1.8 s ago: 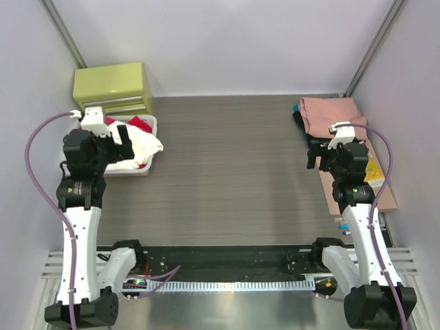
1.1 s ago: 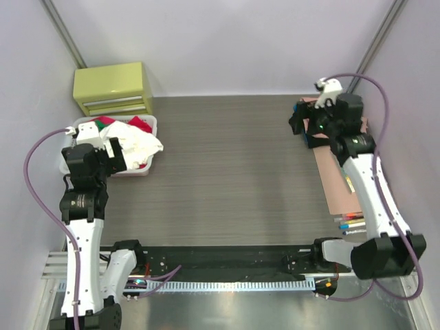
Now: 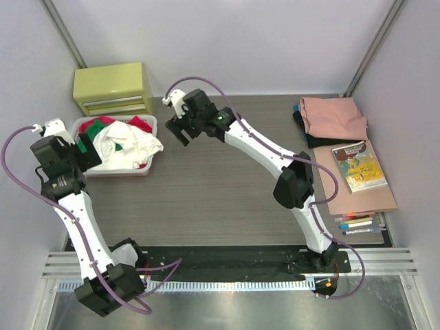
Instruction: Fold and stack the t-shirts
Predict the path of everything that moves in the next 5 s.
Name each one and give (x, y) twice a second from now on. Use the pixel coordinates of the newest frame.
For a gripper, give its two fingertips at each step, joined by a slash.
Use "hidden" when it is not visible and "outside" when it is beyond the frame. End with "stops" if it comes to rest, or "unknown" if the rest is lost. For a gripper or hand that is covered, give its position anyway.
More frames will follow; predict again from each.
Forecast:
white t-shirt: (126, 146) (126, 146) (126, 146) (126, 146) (126, 146) (127, 148) (128, 149) (118, 148) (107, 142) (111, 146) (112, 145)
robot's left gripper: (65, 165)/(92, 154) (85, 168)/(112, 161) (101, 156)/(126, 151) (118, 143)/(139, 138) (114, 139)/(136, 136) (124, 144)/(124, 144) (121, 141)/(121, 141) (100, 134)/(100, 134) (78, 126)/(78, 126) (68, 112)/(68, 112) (73, 115)/(73, 115)
robot's right gripper: (177, 138)/(191, 121) (170, 162)/(180, 147) (236, 149)/(251, 138) (290, 144)/(312, 136) (289, 151)/(310, 145) (290, 151)/(310, 146) (287, 152)/(307, 147) (286, 155)/(305, 150) (285, 156)/(305, 151) stops

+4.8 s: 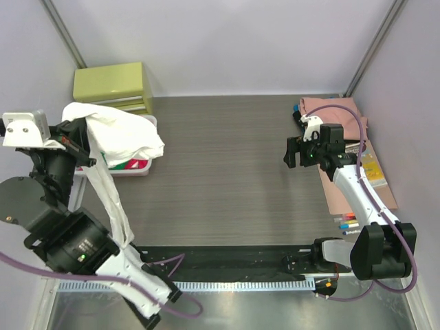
white t-shirt: (113, 148) (112, 143) (84, 137) (75, 147) (98, 154) (130, 157) (160, 157) (190, 157) (199, 156) stops
robot's left gripper: (74, 112)/(74, 112) (70, 108)/(70, 108) (38, 98)/(38, 98) (20, 109)/(20, 109) (113, 125)/(113, 125) (151, 111)/(151, 111) (181, 115)/(181, 115) (209, 119)/(209, 119) (209, 108)/(222, 114) (197, 111)/(214, 118) (173, 136)/(173, 136)
robot's right gripper: (285, 159)/(304, 154) (285, 159)/(304, 155) (285, 160)/(304, 155) (284, 161)/(303, 157) (285, 162)/(303, 157) (285, 163)/(304, 158) (286, 165)/(305, 161) (287, 166)/(306, 162) (287, 167)/(305, 162) (286, 168)/(305, 164) (290, 163)/(290, 163)

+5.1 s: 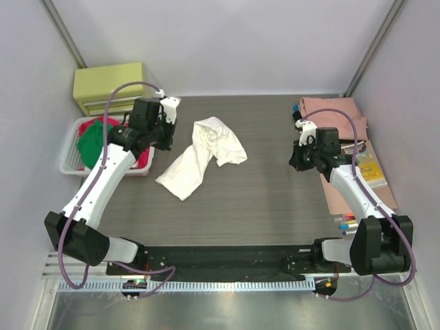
white t-shirt: (201, 156) (201, 156) (201, 156) (201, 156) (201, 156) (203, 156) (205, 155) (214, 153) stops
robot's left gripper: (173, 142)/(173, 142) (169, 161)/(169, 161) (171, 176)/(171, 176) (176, 179)/(176, 179) (176, 177)/(176, 177) (175, 177)/(175, 177) (174, 177)/(174, 177) (175, 177)/(175, 177) (174, 178)/(174, 178) (187, 176)/(187, 176) (191, 183)/(191, 183)
robot's right gripper: (291, 162)/(291, 162) (295, 162)/(295, 162) (270, 159)/(278, 155) (238, 160)/(246, 156) (238, 150)/(238, 150) (233, 147)/(233, 147) (240, 148)/(240, 148) (277, 132)/(277, 132) (267, 137)/(267, 137) (257, 157)/(257, 157) (253, 147)/(253, 147)

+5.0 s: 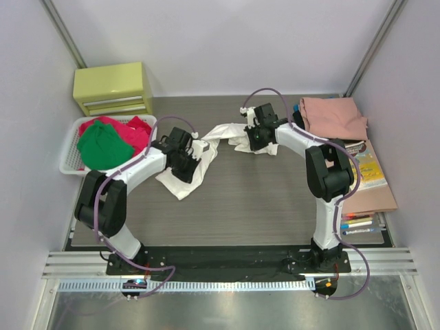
white t-shirt: (215, 153) (219, 153) (222, 152) (223, 152) (224, 151) (225, 151) (225, 151) (225, 151) (225, 150) (224, 148) (218, 148)
robot's left gripper: (192, 182)/(192, 182) (191, 184)/(191, 184) (191, 184)/(191, 184) (190, 184)/(190, 184) (161, 171)/(161, 171) (166, 186)/(166, 186) (161, 195)/(171, 198) (167, 198)/(176, 200) (169, 192)/(169, 192) (159, 170)/(159, 170) (154, 148)/(154, 148)
robot's right gripper: (253, 148)/(253, 148) (273, 138)/(273, 138) (279, 134)/(279, 134) (289, 115)/(289, 115) (302, 148)/(302, 148) (300, 151)/(301, 151) (295, 156)/(307, 153) (294, 157)/(306, 153) (293, 158)/(305, 154) stops

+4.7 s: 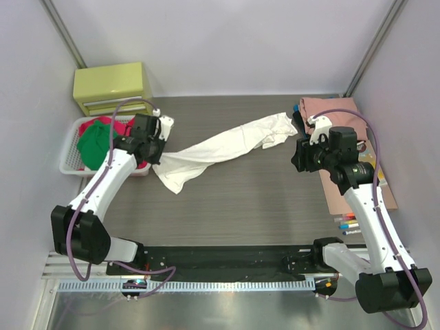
white t-shirt: (220, 148) (217, 148) (214, 147) (189, 155) (189, 156) (189, 157) (188, 157) (217, 152) (225, 173) (228, 187) (228, 158)
robot's left gripper: (156, 158)/(156, 158) (153, 150)/(153, 150) (150, 140)/(150, 140) (142, 132)/(142, 132) (144, 138)/(144, 138) (144, 142)/(144, 142) (144, 143)/(144, 143) (145, 146)/(145, 146) (85, 146)/(85, 146) (96, 150)/(96, 150) (116, 147)/(116, 147)
robot's right gripper: (292, 159)/(304, 156) (292, 159)/(303, 156) (287, 161)/(298, 158) (285, 162)/(296, 159) (274, 163)/(283, 161) (254, 138)/(263, 137) (250, 142)/(250, 142) (267, 128)/(267, 128) (345, 124)/(345, 124) (337, 129)/(337, 129) (320, 128)/(320, 128)

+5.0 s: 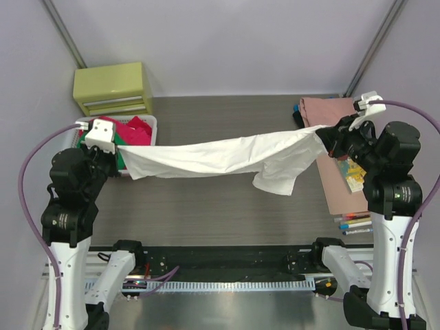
white t-shirt: (228, 158) (224, 181) (238, 172) (246, 166) (244, 165) stops
robot's left gripper: (117, 147)/(117, 147) (84, 161)/(84, 161) (134, 142)/(134, 142) (167, 159)/(167, 159) (167, 157)/(167, 157) (153, 151)/(164, 153) (150, 163)/(160, 165) (149, 164)/(160, 166) stops
robot's right gripper: (320, 128)/(320, 128) (341, 138)/(341, 138) (326, 111)/(326, 111) (292, 145)/(292, 145) (283, 137)/(283, 137) (287, 135)/(299, 133) (290, 165)/(300, 164) (286, 173)/(294, 173) (296, 168)/(303, 169) (292, 168)/(300, 168) (296, 167)/(296, 167)

